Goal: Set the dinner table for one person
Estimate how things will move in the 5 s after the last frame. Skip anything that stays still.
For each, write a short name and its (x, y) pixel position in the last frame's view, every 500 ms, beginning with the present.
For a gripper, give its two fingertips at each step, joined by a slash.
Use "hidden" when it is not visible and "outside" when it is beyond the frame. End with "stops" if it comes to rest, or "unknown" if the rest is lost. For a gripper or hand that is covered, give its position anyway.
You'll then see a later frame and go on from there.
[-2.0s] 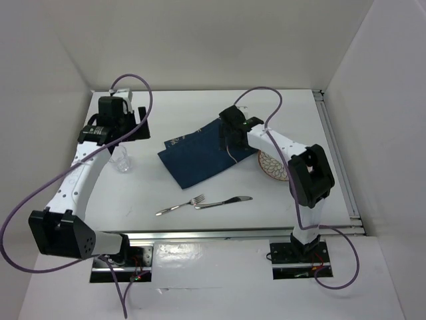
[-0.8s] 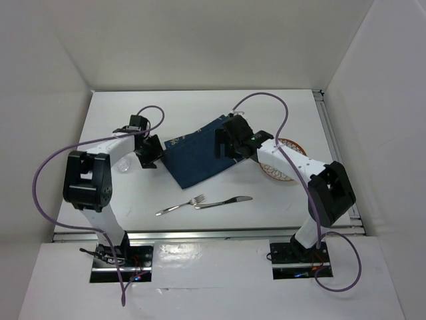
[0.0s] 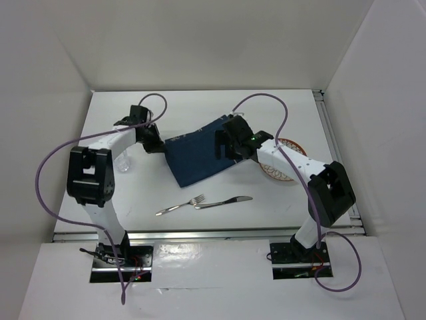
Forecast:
blue cloth placemat: (206, 151) (202, 148) (205, 148) (205, 148) (205, 148) (206, 148) (205, 146) (199, 89) (202, 126) (202, 159) (202, 163)
robot's left gripper: (166, 150)/(166, 150) (207, 146)/(208, 146) (190, 139)/(201, 141) (155, 139)/(172, 132) (158, 149)/(172, 142) (166, 144)/(166, 144) (164, 141)/(164, 141) (136, 64)/(136, 64) (151, 150)/(153, 147) (146, 125)/(152, 121) (159, 159)/(159, 159)
robot's right gripper: (217, 156)/(239, 155) (231, 161)/(252, 165) (236, 169)/(255, 177) (226, 165)/(241, 176) (226, 162)/(238, 174) (225, 159)/(235, 170) (228, 157)/(228, 157) (252, 65)/(252, 65) (252, 149)/(252, 149) (256, 139)/(265, 147) (239, 143)/(241, 144)

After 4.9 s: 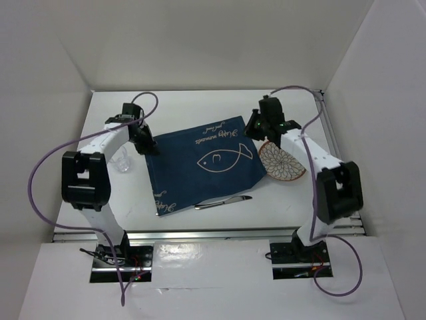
blue cloth placemat: (202, 163) (205, 161) (205, 154) (202, 154) stops
floral patterned plate: (283, 159) (283, 159) (283, 159) (283, 159) (283, 159) (283, 159) (283, 159) (283, 159) (282, 158) (278, 150) (244, 132)
robot's left gripper: (158, 153)/(158, 153) (163, 154)/(163, 154) (166, 140)/(166, 140) (160, 144)/(160, 144) (153, 125)/(155, 124) (108, 127)/(118, 122) (116, 132)/(131, 125) (122, 134)/(137, 127) stops
robot's right gripper: (242, 133)/(243, 134) (237, 155)/(239, 156) (233, 161)/(235, 162) (230, 160)/(231, 161) (224, 154)/(235, 157) (230, 140)/(251, 145) (278, 167)/(290, 185) (278, 171)/(286, 190) (278, 177)/(282, 188) (284, 174)/(285, 175) (264, 137)/(265, 138)

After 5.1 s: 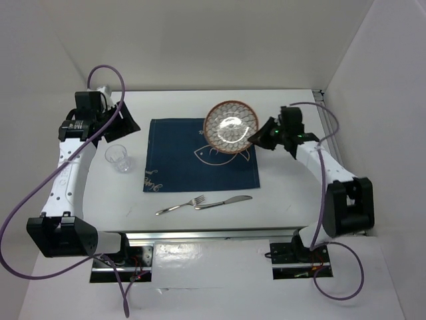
floral patterned plate: (231, 127) (202, 147) stops
robot's left gripper: (125, 134)/(139, 127) (125, 140)/(140, 134) (126, 144)/(140, 138) (123, 145)/(139, 138) (113, 147)/(133, 137) (93, 136)/(113, 124) (92, 135)/(111, 121) (93, 134)/(112, 120) (98, 151)/(115, 140) (109, 160)/(125, 150) (119, 157)/(131, 151)
robot's right gripper: (249, 139)/(250, 140) (221, 153)/(222, 154) (218, 158)/(219, 159) (215, 154)/(222, 160) (217, 141)/(235, 150) (163, 132)/(183, 131) (138, 146)/(155, 143) (129, 151)/(143, 148) (163, 152)/(181, 150) (206, 142)/(226, 142) (209, 148)/(229, 149)

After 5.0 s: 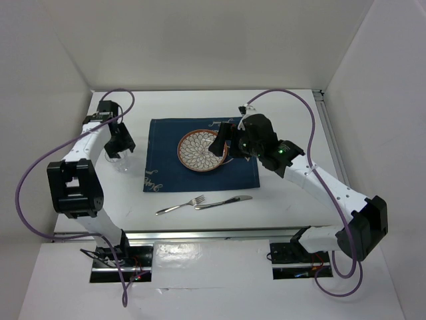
clear drinking glass: (118, 158) (133, 163) (189, 171) (237, 182) (230, 206) (231, 207) (231, 207) (231, 207) (231, 207) (233, 202) (239, 131)
robot's left gripper: (119, 157)/(131, 151) (126, 148)/(126, 148) (194, 131)/(194, 131) (249, 187)/(249, 187) (238, 208)/(238, 208) (235, 205)/(247, 214) (218, 159)/(236, 166) (155, 140)/(172, 138) (153, 143)/(169, 141) (154, 145)/(170, 143) (149, 155)/(168, 152)
robot's right gripper: (209, 148)/(229, 149) (212, 148)/(232, 149) (276, 132)/(293, 148) (305, 143)/(316, 163) (304, 145)/(315, 165) (304, 144)/(315, 164) (282, 151)/(296, 165) (229, 190)/(249, 191) (233, 202)/(252, 204) (245, 204)/(245, 204) (250, 133)/(251, 133)

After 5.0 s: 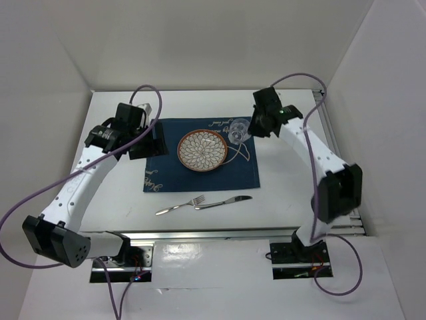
clear drinking glass: (239, 131) (238, 125) (240, 121) stops
silver fork: (181, 205) (181, 205) (181, 205) (181, 205) (181, 205) (182, 207) (183, 209) (182, 171) (170, 151) stops
robot's left gripper: (149, 156)/(168, 152) (154, 168)/(173, 166) (155, 172)/(175, 171) (166, 197)/(183, 201) (168, 207)/(184, 212) (178, 207)/(184, 209) (183, 209)/(183, 209) (186, 172)/(186, 172) (170, 148)/(170, 148) (167, 154)/(172, 154) (170, 141)/(183, 142)
robot's right gripper: (250, 133)/(251, 133) (249, 119)/(249, 120) (242, 118)/(257, 123) (251, 98)/(272, 105) (255, 118)/(276, 125) (256, 121)/(277, 128) (256, 121)/(278, 128) (257, 120)/(278, 128) (272, 124)/(294, 133) (278, 132)/(299, 142) (280, 134)/(302, 143)

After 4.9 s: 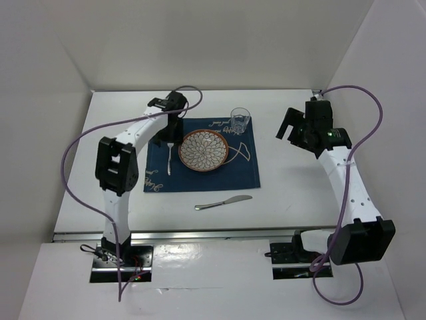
silver table knife: (224, 203) (224, 203) (225, 202) (226, 201) (226, 201) (226, 201) (226, 204) (227, 207) (228, 208) stops
robot's left gripper: (161, 146)/(176, 146) (208, 202)/(216, 209) (212, 203)/(221, 213) (214, 200)/(222, 211) (217, 197)/(225, 210) (220, 203)/(222, 206) (219, 206)/(226, 219) (219, 205)/(225, 217) (221, 208)/(221, 208) (224, 210)/(224, 210) (225, 200)/(229, 207)
robot's right gripper: (279, 134)/(301, 144) (283, 135)/(306, 145) (286, 135)/(309, 145) (286, 135)/(309, 145) (286, 136)/(309, 146) (286, 136)/(308, 146) (286, 136)/(309, 146) stops

